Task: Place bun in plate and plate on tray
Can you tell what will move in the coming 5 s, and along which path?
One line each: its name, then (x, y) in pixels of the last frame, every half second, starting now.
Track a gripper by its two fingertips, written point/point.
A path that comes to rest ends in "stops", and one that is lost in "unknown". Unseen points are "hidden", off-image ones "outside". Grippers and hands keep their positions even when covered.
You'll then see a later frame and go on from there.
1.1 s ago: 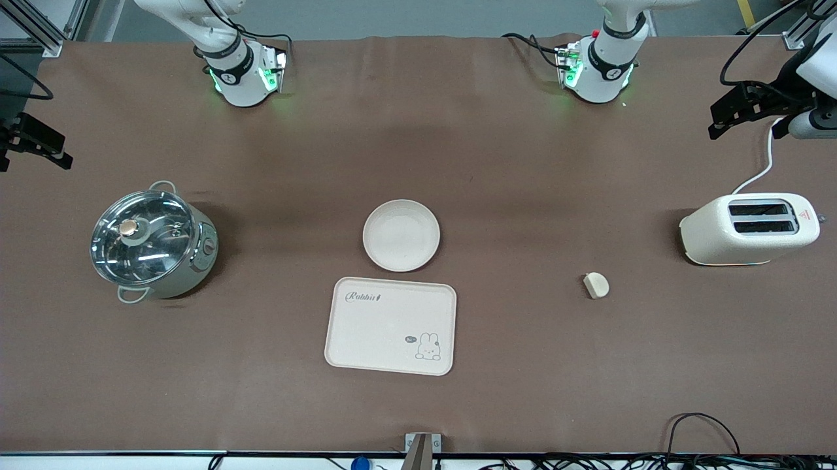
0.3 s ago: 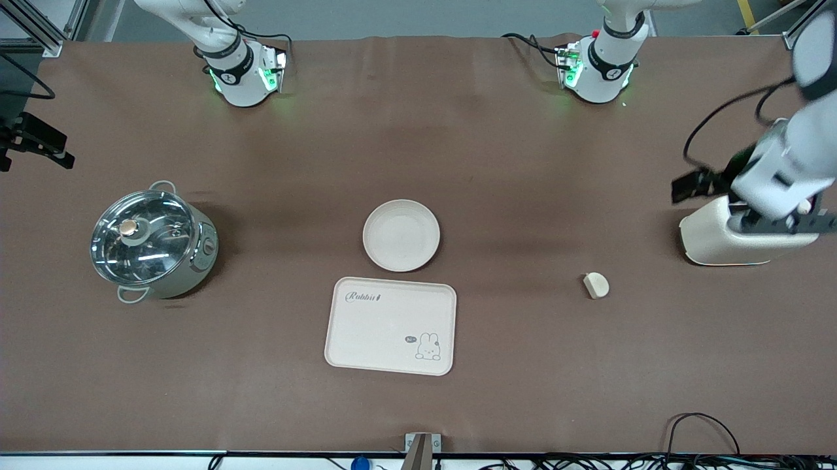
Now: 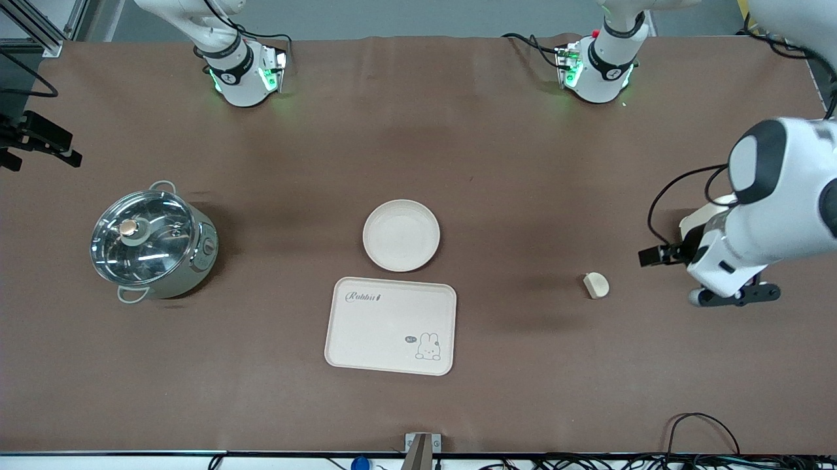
small white bun: (596, 285) (596, 285) (596, 285) (596, 285) (577, 285) hidden hidden hidden (404, 223) stops
robot's left gripper: (643, 262)/(686, 258) (602, 295)/(638, 283) (584, 293)/(616, 280) (589, 288)/(609, 280) (578, 289)/(590, 282) (475, 270)/(487, 261) (402, 226)/(414, 217) (389, 238)/(414, 219) (470, 262)/(505, 239) (607, 239)/(655, 222) (700, 187)/(759, 177)
robot's right gripper: (23, 166)/(79, 162) (28, 162)/(82, 159) (87, 185)/(133, 177) (205, 228)/(239, 220) (262, 220)/(290, 214) (301, 218)/(325, 212) (341, 220)/(366, 217) (352, 221)/(369, 219) (360, 224)/(373, 222) (365, 231)/(374, 230) (370, 233)/(371, 233)

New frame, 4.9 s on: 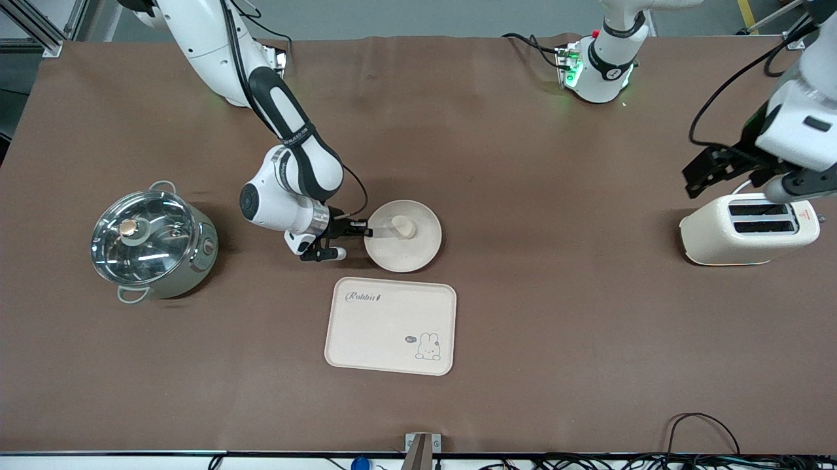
small white bun: (404, 226) (416, 228) (405, 263) (402, 288) (397, 301) (393, 308) stops
round cream plate: (403, 236) (414, 241) (402, 275) (400, 301) (395, 314) (390, 321) stops
robot's left gripper: (689, 195)/(747, 185) (719, 159)/(777, 152) stops
robot's right gripper: (370, 233)/(371, 233) (381, 237)/(382, 237) (368, 271)/(369, 271) (365, 296)/(366, 296) (361, 309)/(363, 310) (355, 314)/(356, 314) (348, 315)/(359, 316) (336, 305)/(355, 307) (302, 298)/(332, 300) (217, 280)/(255, 279) (88, 224)/(136, 227)

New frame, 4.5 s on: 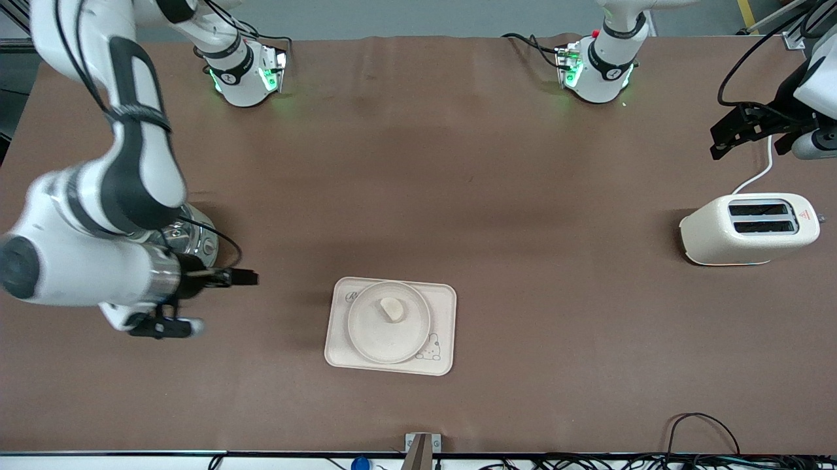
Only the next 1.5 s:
robot's right gripper: (218, 280)/(256, 280) (88, 225)/(136, 227) outside/(52, 150) outside/(55, 134)

